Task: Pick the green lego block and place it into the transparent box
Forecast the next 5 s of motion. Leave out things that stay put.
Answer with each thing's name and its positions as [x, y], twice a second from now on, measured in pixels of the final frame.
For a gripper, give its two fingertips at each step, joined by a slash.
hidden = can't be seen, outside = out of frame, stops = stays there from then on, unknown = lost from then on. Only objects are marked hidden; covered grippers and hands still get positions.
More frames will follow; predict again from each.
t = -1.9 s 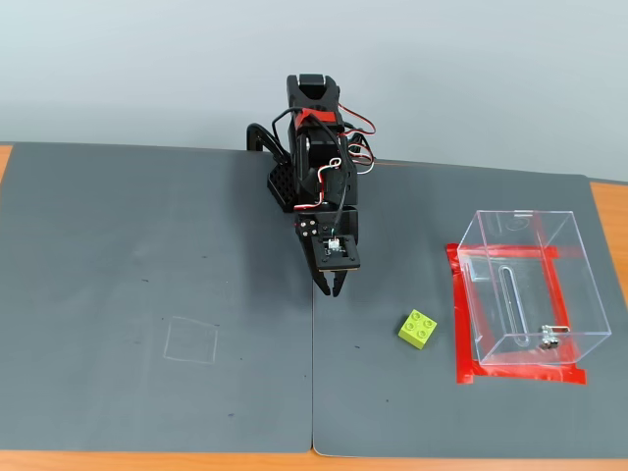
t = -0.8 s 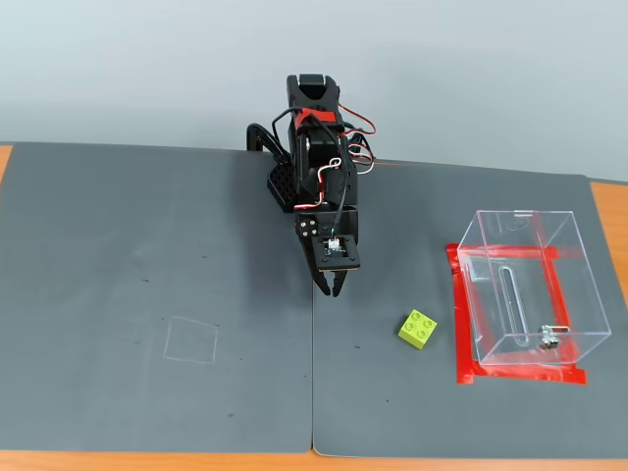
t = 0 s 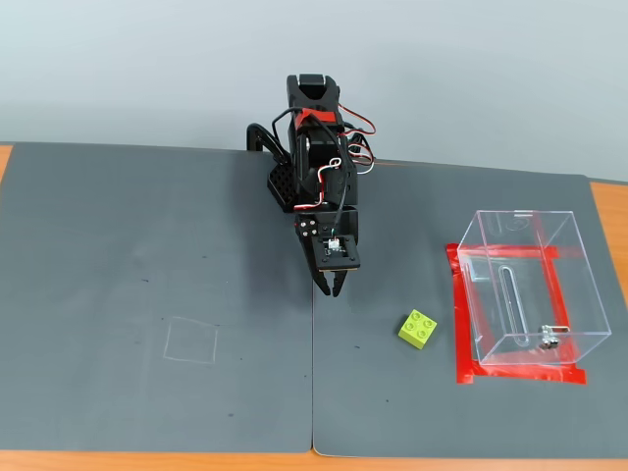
gripper: [331, 297]/[330, 297] [331, 297]/[330, 297] [331, 297]/[330, 297] [331, 297]/[330, 297] [331, 297]/[330, 297] [357, 289]/[356, 289] [373, 285]/[372, 285] [381, 293]/[352, 309] [404, 302]/[376, 326] [422, 306]/[396, 331] [428, 314]/[401, 338]

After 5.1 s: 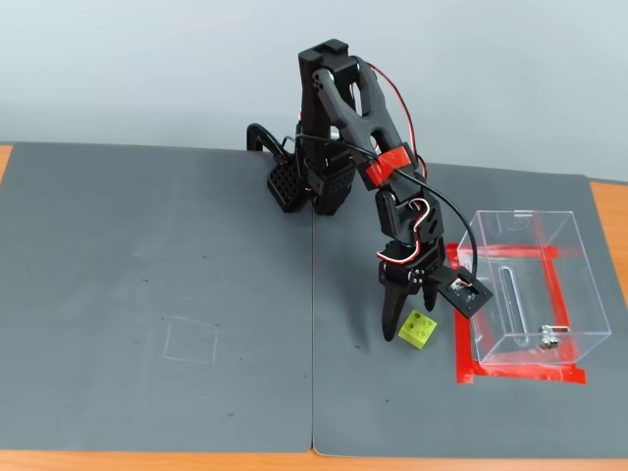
green lego block: [418, 329] [418, 329] [418, 329] [418, 329] [419, 329] [421, 329] [422, 329] [427, 328] [438, 325] [467, 308] [514, 272]
gripper: [428, 313]/[401, 338] [424, 315]/[397, 339] [428, 319]/[402, 344] [422, 320]/[397, 345] [423, 321]/[400, 346] [424, 321]/[410, 336] [424, 321]/[410, 336] [425, 321]/[414, 333] [440, 320]/[429, 331] [468, 304]/[457, 316] [514, 277]/[505, 289]

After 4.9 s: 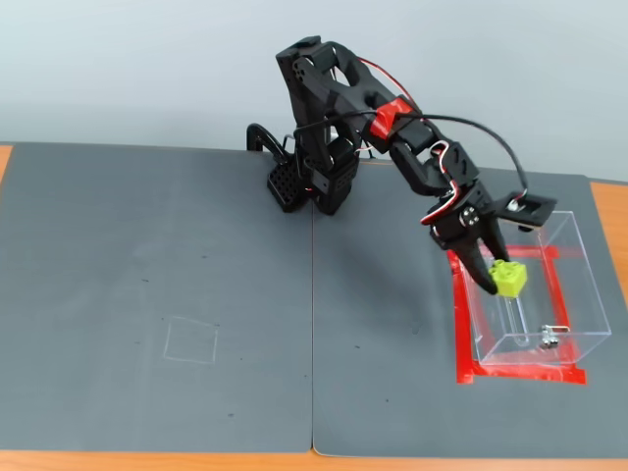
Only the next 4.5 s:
green lego block: [507, 278] [542, 248] [552, 253] [528, 308] [539, 304] [546, 301] stops
gripper: [506, 279]/[498, 291] [547, 252]/[539, 264] [556, 241]/[553, 254] [558, 236]/[553, 260] [546, 245]/[536, 263] [474, 260]/[474, 260] [391, 280]/[391, 280] [339, 301]/[338, 301] [326, 298]/[325, 298] [324, 296]/[324, 296]

